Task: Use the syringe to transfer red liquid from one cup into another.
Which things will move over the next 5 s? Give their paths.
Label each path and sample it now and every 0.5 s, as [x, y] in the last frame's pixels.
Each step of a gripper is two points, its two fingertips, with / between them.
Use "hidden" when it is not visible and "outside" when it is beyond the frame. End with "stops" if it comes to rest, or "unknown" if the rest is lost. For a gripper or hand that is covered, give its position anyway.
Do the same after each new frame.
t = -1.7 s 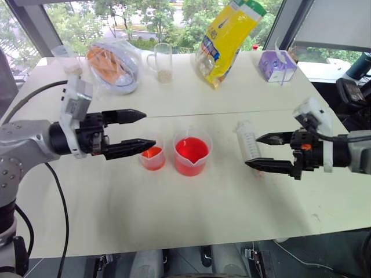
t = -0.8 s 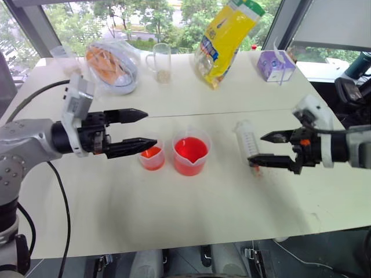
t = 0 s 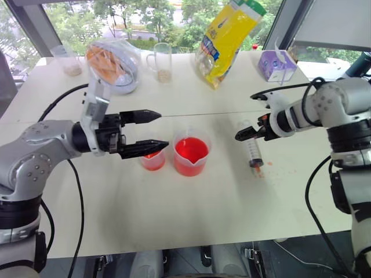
clear plastic syringe: [249, 145] [246, 124] [242, 102] [215, 85] [196, 104] [191, 119] [188, 128] [189, 128] [190, 125] [190, 123] [190, 122]
left gripper: [162, 116]/[169, 143] [160, 110]/[169, 138] [158, 104]/[169, 133] [158, 85]/[167, 116] [166, 69]/[173, 103] [176, 79]/[182, 111] [183, 92]/[188, 116] [187, 104]/[190, 112] [190, 100]/[191, 104] [191, 94]/[192, 98] [190, 87]/[192, 95]
right gripper: [238, 133]/[235, 138] [237, 115]/[231, 119] [236, 96]/[227, 101] [215, 78]/[200, 89] [199, 99]/[181, 110] [194, 113]/[178, 124] [191, 122]/[176, 133] [192, 122]/[176, 134] [194, 120]/[177, 132] stops

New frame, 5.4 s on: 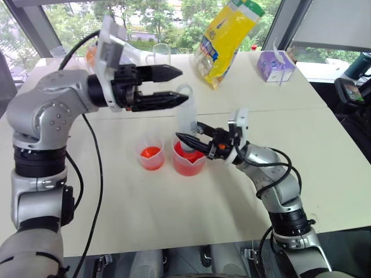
clear plastic syringe: [187, 122] [187, 91] [150, 90] [140, 107] [138, 110] [136, 113] [135, 111] [136, 114] [136, 110] [140, 104] [168, 83]
left gripper: [183, 73]/[189, 97] [139, 77]/[149, 105] [107, 84]/[121, 116] [109, 87]/[121, 112] [123, 79]/[129, 93] [133, 74]/[134, 78] [130, 75]/[132, 80] [133, 79]/[134, 84] [133, 76]/[137, 85] [129, 74]/[144, 102] [118, 79]/[133, 107]
right gripper: [191, 122]/[176, 133] [192, 96]/[173, 107] [154, 91]/[135, 103] [144, 106]/[128, 119] [142, 110]/[127, 124] [140, 113]/[126, 127] [139, 110]/[124, 125] [138, 109]/[124, 123] [139, 105]/[124, 119] [143, 98]/[127, 110] [172, 75]/[154, 85]

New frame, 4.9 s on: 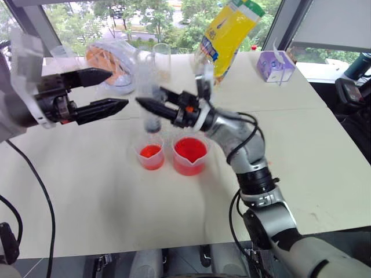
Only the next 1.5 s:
clear plastic syringe: [148, 94] [229, 69] [246, 137] [246, 144]
left gripper: [113, 74]/[129, 101] [135, 97]/[146, 124] [145, 103]/[156, 130] [149, 107]/[159, 136]
right gripper: [153, 87]/[135, 98] [230, 58]/[217, 63] [240, 130]/[235, 134] [237, 138]/[232, 142]

